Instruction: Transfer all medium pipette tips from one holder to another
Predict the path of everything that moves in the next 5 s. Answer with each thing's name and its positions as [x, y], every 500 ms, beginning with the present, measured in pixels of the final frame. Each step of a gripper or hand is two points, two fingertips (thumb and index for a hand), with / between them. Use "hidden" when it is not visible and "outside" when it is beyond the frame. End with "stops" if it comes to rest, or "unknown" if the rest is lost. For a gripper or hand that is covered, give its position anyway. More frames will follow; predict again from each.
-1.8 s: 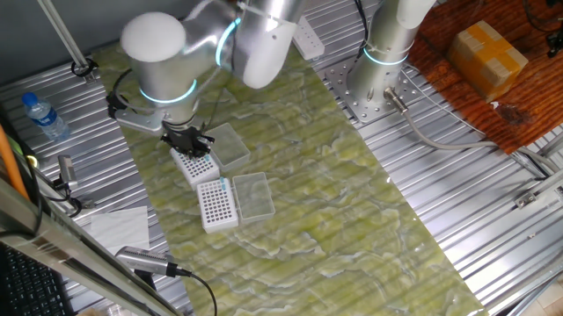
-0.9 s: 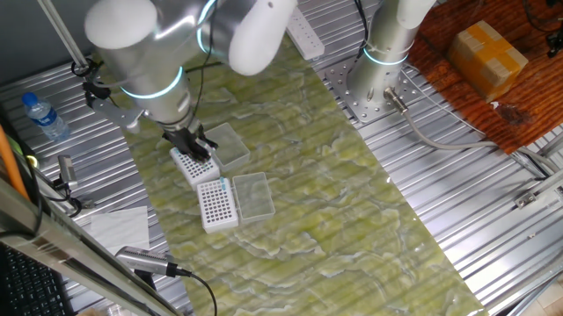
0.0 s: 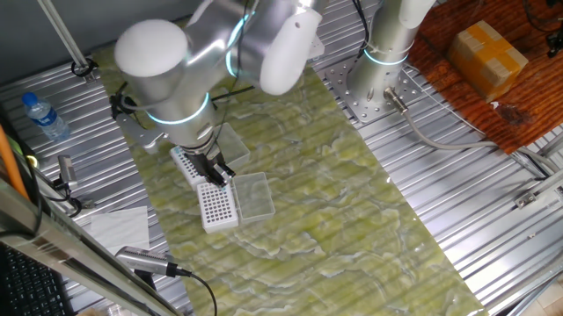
gripper: [220, 183]/[219, 182] [222, 185]/[220, 183] [223, 186]/[222, 185] [223, 188]/[221, 186] [224, 187]/[222, 186] [224, 187]/[222, 186] [227, 187]/[221, 183] [224, 176]/[211, 170] [217, 161]/[203, 156] stops

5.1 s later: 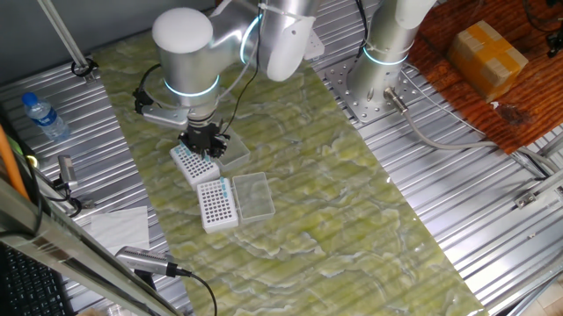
blue pipette tip: [207, 159] [207, 159] [205, 153] [212, 164] [220, 178] [225, 188] [224, 190] [224, 193] [224, 195] [225, 197] [226, 200]
gripper: [212, 159]/[205, 157] [211, 159]/[204, 157] [208, 150]/[206, 150] [215, 158]/[213, 157] [222, 176]/[220, 175] [223, 183]/[221, 182] [222, 186]/[221, 185] [222, 189]/[221, 187] [222, 191]/[221, 189] stops

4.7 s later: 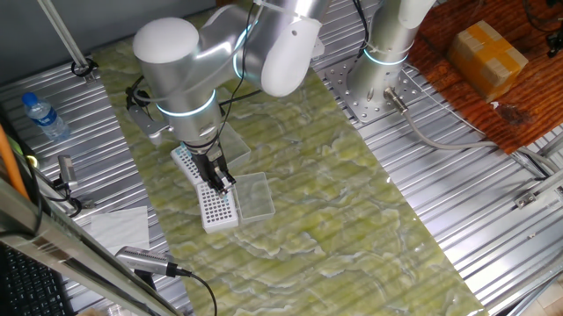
gripper: [222, 193]/[221, 192] [222, 194]/[221, 193] [224, 195]/[218, 190] [222, 186]/[209, 179] [213, 167]/[199, 162] [208, 156]/[194, 153] [208, 155]/[194, 153] [210, 154]/[195, 153] [212, 154]/[197, 152] [208, 153]/[201, 153] [204, 149]/[202, 149]

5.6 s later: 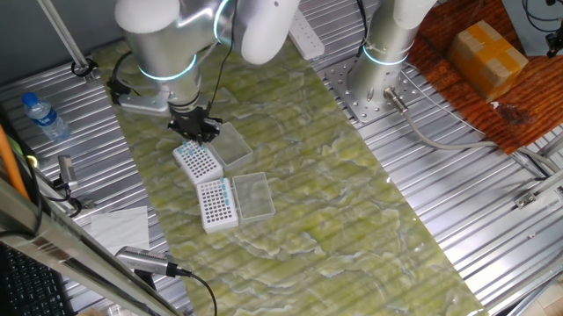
blue pipette tip: [201, 147] [206, 156] [211, 171] [217, 188] [221, 199] [222, 200] [223, 201] [224, 202] stops
gripper: [205, 144]/[202, 144] [205, 154]/[203, 154] [209, 173]/[208, 172] [217, 189]/[216, 188] [220, 195]/[218, 194] [220, 196]/[219, 194] [221, 196]/[220, 195] stops

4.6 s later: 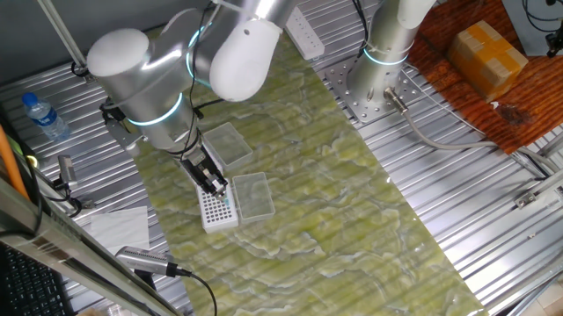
taped cardboard box: [486, 61] [486, 61] [486, 61] [486, 61] [486, 61] [486, 61] [486, 61] [486, 61] [478, 50] [467, 36] [456, 23]
human hand: outside outside outside outside outside outside outside [545, 56]/[525, 85] [545, 62]/[524, 85] [544, 68]/[523, 86] [545, 74]/[527, 87]
gripper: [222, 196]/[221, 195] [224, 199]/[223, 198] [224, 201]/[223, 199] [225, 201]/[222, 198] [228, 194]/[218, 187] [220, 166]/[206, 162] [205, 151]/[191, 148] [201, 154]/[186, 151] [200, 154]/[186, 151] [201, 153]/[187, 151] [196, 148]/[191, 148]

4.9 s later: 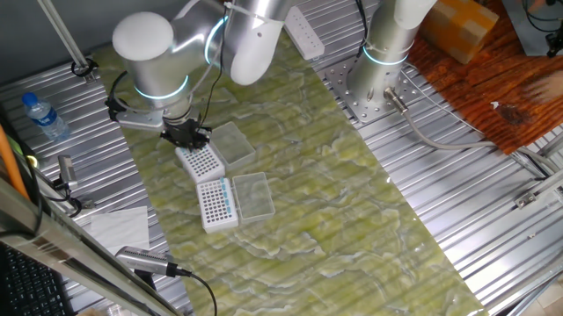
blue pipette tip: [191, 152] [192, 146] [192, 151] [192, 163] [194, 173] [202, 178] [205, 179] [206, 181] stops
taped cardboard box: [458, 25] [449, 12] [444, 7] stops
grey sheet: [538, 25] [538, 25] [536, 29] [532, 37] [528, 45] stops
human hand: [543, 74]/[523, 86] [555, 76]/[543, 89] [550, 59]/[541, 71] [534, 27]/[525, 38] [522, 3]/[512, 12] [524, 3]/[515, 12] outside outside outside outside outside
gripper: [198, 150]/[190, 149] [195, 142]/[193, 142] [195, 140]/[193, 139] [195, 153]/[193, 152] [192, 171]/[189, 171] [197, 173]/[195, 173] [200, 175]/[198, 174] [202, 175]/[200, 174] [202, 176]/[200, 176] [206, 176]/[199, 175] [212, 157]/[198, 156]

